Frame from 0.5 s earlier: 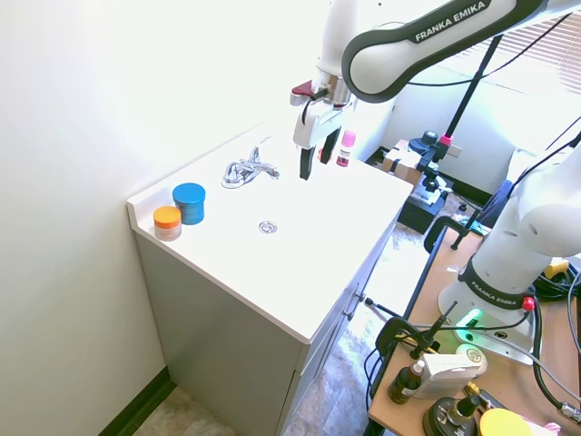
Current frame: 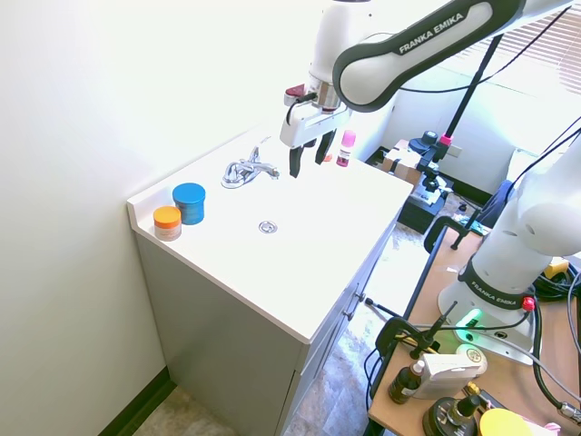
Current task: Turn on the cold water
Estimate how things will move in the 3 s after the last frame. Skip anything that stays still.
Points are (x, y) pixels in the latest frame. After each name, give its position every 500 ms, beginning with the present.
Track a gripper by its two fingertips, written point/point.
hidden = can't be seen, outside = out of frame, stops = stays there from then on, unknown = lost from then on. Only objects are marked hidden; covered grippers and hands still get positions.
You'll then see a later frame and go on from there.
robot gripper: (294, 176)/(319, 163) (283, 164)/(309, 154) (272, 151)/(299, 144) (262, 140)/(290, 135) (265, 147)/(293, 142) (270, 150)/(298, 145) (275, 149)/(302, 144)

